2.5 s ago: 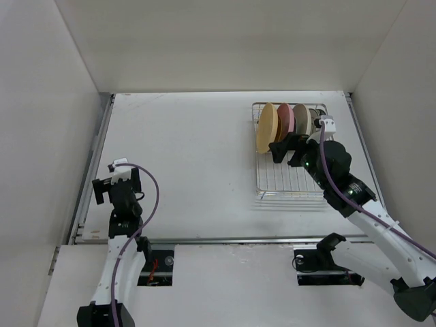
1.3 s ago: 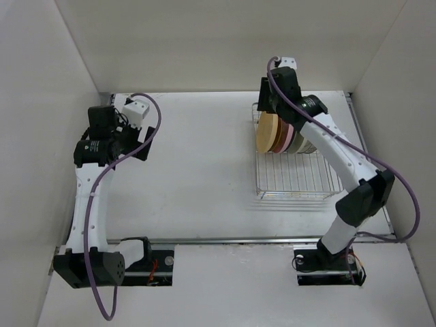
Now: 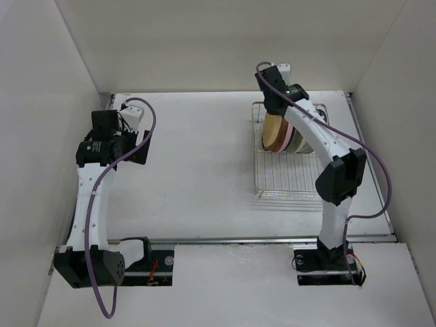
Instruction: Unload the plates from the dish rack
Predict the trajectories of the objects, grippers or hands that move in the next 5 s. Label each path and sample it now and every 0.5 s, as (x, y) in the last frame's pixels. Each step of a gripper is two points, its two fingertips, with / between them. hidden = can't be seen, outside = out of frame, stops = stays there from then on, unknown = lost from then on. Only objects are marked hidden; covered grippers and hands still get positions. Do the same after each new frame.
plain yellow plate: (272, 125) (235, 137) (198, 158) (197, 166) (198, 166) (198, 166) (198, 166) (198, 166) (198, 166) (198, 166) hidden
pink plate: (283, 128) (283, 128) (283, 128) (283, 128) (283, 128) (283, 128) (284, 125) (280, 112) (224, 115) (195, 158) (195, 164)
robot's left gripper: (116, 147)/(144, 155) (117, 156)/(145, 159) (115, 169)/(144, 168) (124, 166)/(151, 167) (124, 166)/(152, 168) (125, 166)/(152, 168) (125, 167)/(152, 168) (125, 167)/(152, 168) (139, 167)/(164, 168) (144, 175)/(168, 175) (143, 175)/(167, 174)
robot's right gripper: (280, 108)/(284, 108) (259, 84)/(262, 84) (205, 148)/(208, 147) (207, 141)/(221, 138) (297, 72)/(319, 78) (285, 109)/(298, 110) (291, 119)/(294, 119) (308, 90)/(311, 90) (238, 104)/(241, 104) (205, 147)/(207, 146) (211, 153)/(224, 149)

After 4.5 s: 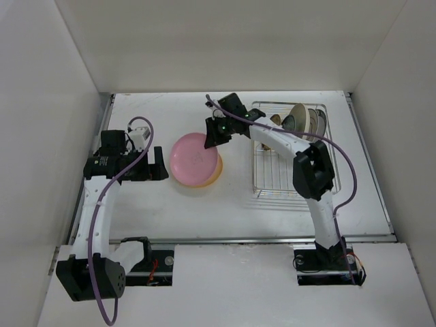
small yellow patterned plate: (272, 132) (272, 132) (272, 132) (272, 132) (272, 132) (272, 132) (272, 132) (276, 122) (232, 123) (194, 144) (177, 137)
robot's left gripper: (144, 175)/(168, 175) (143, 175)/(167, 174) (141, 176)/(165, 175) (140, 177)/(165, 176) (139, 177)/(164, 176) (139, 177)/(164, 176) (139, 177)/(164, 176) (139, 177)/(164, 176) (144, 155)/(168, 157) (160, 144)/(178, 144) (174, 149)/(176, 149)
robot's right gripper: (205, 147)/(207, 146) (211, 153)/(224, 149) (266, 90)/(288, 90) (306, 110)/(322, 113) (303, 114)/(317, 116) (281, 112)/(294, 112) (271, 126)/(281, 126) (283, 116)/(284, 116) (254, 95)/(255, 95) (198, 141)/(198, 141) (194, 142)/(194, 142)

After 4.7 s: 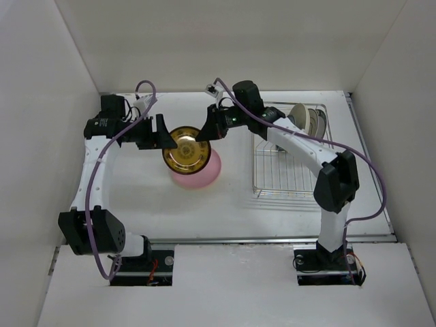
small yellow patterned plate: (187, 150) (171, 129) (155, 108) (154, 116) (154, 121) stops
small teal patterned plate: (286, 133) (286, 133) (286, 133) (286, 133) (286, 133) (286, 133) (286, 133) (285, 133) (287, 123) (260, 112) (208, 123)
robot's left gripper: (165, 146)/(177, 145) (172, 148)/(173, 148) (144, 110)/(145, 109) (148, 123)/(149, 122) (133, 131)/(146, 116) (104, 117)/(130, 115) (84, 124)/(113, 126) (99, 130)/(128, 131) (119, 128)/(146, 129) (146, 129)/(167, 127) (179, 141)/(190, 131)
robot's right gripper: (195, 139)/(196, 139) (191, 139)/(196, 135) (210, 108)/(223, 108) (214, 105)/(229, 103) (245, 83)/(266, 85) (291, 113)/(303, 114) (290, 120)/(300, 120) (292, 125)/(295, 125) (297, 118)/(298, 118) (287, 87)/(287, 87) (212, 121)/(212, 121)

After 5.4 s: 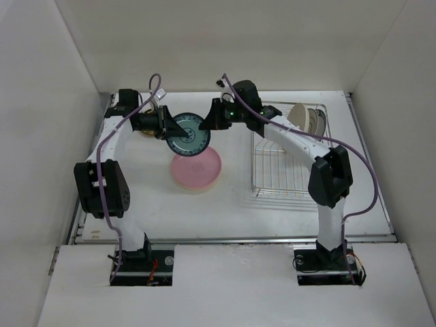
small teal patterned plate: (188, 134) (171, 120) (159, 118) (156, 119) stops
cream plate: (298, 128) (298, 128) (298, 128) (298, 128) (298, 128) (298, 128) (298, 128) (297, 127) (298, 119) (244, 113) (201, 141)
robot's left gripper: (186, 136)/(188, 135) (168, 122)/(169, 121) (144, 124)/(145, 122) (137, 130)/(146, 120) (138, 130)/(152, 124) (124, 132)/(145, 126) (88, 101)/(117, 102) (100, 129)/(128, 130) (105, 130)/(132, 130) (110, 131)/(137, 130) (108, 137)/(135, 135)
robot's right gripper: (200, 128)/(200, 128) (198, 118)/(208, 118) (216, 105)/(228, 104) (217, 107)/(230, 105) (219, 111)/(232, 109) (255, 92)/(274, 94) (301, 108)/(320, 111) (299, 118)/(306, 119) (307, 114)/(310, 114) (273, 85)/(276, 85) (202, 147)/(203, 147)

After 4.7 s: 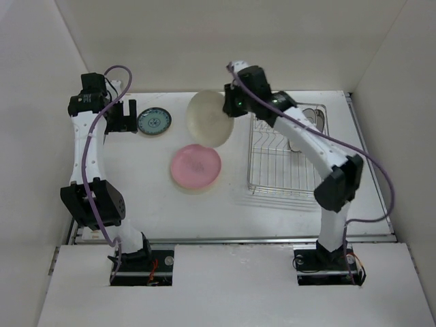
cream plate: (211, 119) (195, 153) (195, 165) stops
robot's left gripper: (109, 132)/(136, 131) (107, 136)/(134, 135) (106, 137)/(134, 135) (107, 137)/(134, 136) (109, 139)/(136, 138) (112, 141)/(139, 140) stops
robot's right gripper: (224, 110)/(226, 109) (200, 149)/(202, 149) (206, 151)/(217, 147) (216, 139)/(230, 135) (316, 83)/(331, 89) (267, 107)/(268, 107) (208, 152)/(208, 152) (208, 157)/(208, 157) (209, 159)/(209, 159) (211, 150)/(211, 150) (305, 78)/(327, 86)

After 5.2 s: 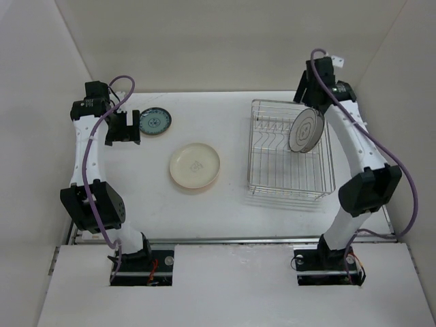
white plate with thin dark rim: (303, 130) (302, 130) (300, 129) (279, 94) (204, 146) (179, 154) (171, 151) (142, 168) (143, 172) stops
robot's left gripper: (113, 143)/(139, 142) (113, 144)/(139, 142) (113, 144)/(139, 142) (123, 143)/(148, 141) (150, 140)/(168, 139) (153, 147)/(166, 147) (160, 154)/(162, 154) (124, 172)/(126, 171) (124, 183)/(134, 177) (120, 181)/(132, 174) (113, 165)/(128, 160)
robot's right gripper: (304, 98)/(324, 105) (303, 114)/(319, 120) (307, 127)/(309, 127) (301, 88)/(303, 89) (197, 146)/(198, 146) (182, 146)/(183, 146) (180, 145)/(182, 144) (201, 121)/(208, 120) (256, 95)/(272, 99) (323, 103)/(342, 113) (317, 128)/(318, 128)

